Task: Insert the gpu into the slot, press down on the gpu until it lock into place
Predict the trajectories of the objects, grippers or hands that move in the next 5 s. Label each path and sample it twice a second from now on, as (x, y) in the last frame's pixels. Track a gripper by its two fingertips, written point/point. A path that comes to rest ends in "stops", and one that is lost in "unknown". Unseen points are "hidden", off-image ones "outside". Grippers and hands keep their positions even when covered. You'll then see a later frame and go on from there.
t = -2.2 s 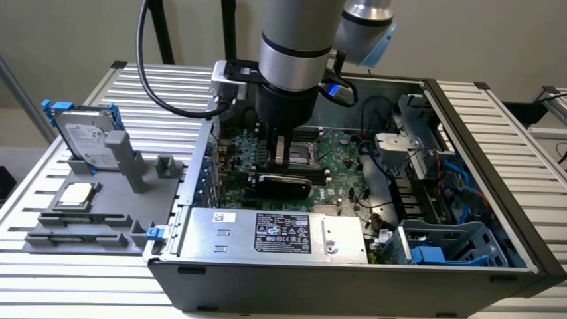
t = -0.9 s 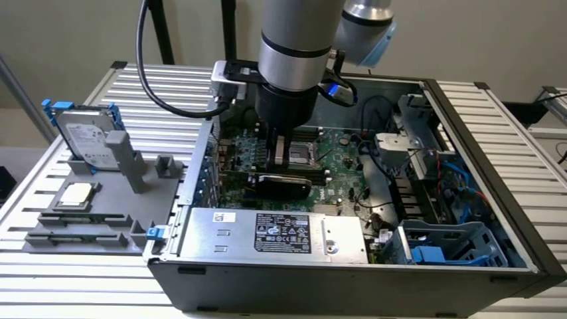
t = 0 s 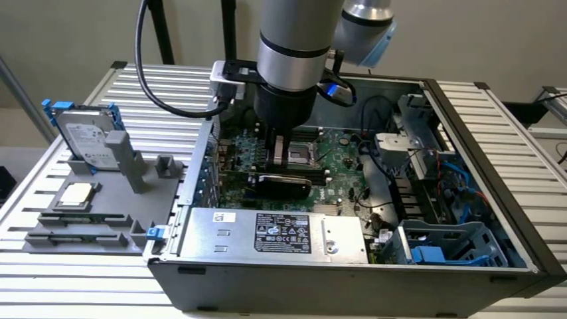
gripper: (272, 167)/(272, 167) (272, 167)/(272, 167) (268, 165)/(268, 166) (265, 164)/(265, 164) (264, 166)/(264, 167) (264, 169)/(264, 169) (264, 171)/(264, 171) (264, 173)/(264, 173) (264, 170)/(264, 170) (263, 164)/(263, 164) (259, 163)/(259, 163)

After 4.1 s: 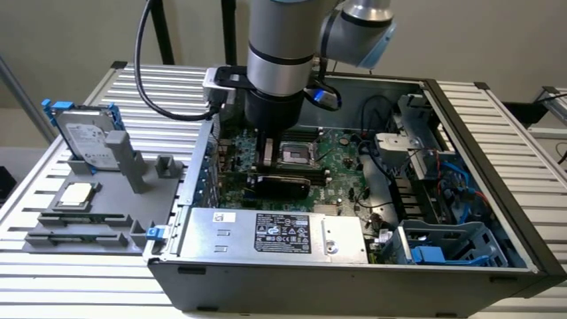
gripper: (264, 168)/(264, 169) (263, 163)/(263, 164) (257, 163)/(257, 163) (250, 162)/(250, 163) (245, 163)/(245, 163) (240, 163)/(240, 164) (234, 164)/(234, 164) (226, 163)/(226, 163) stops

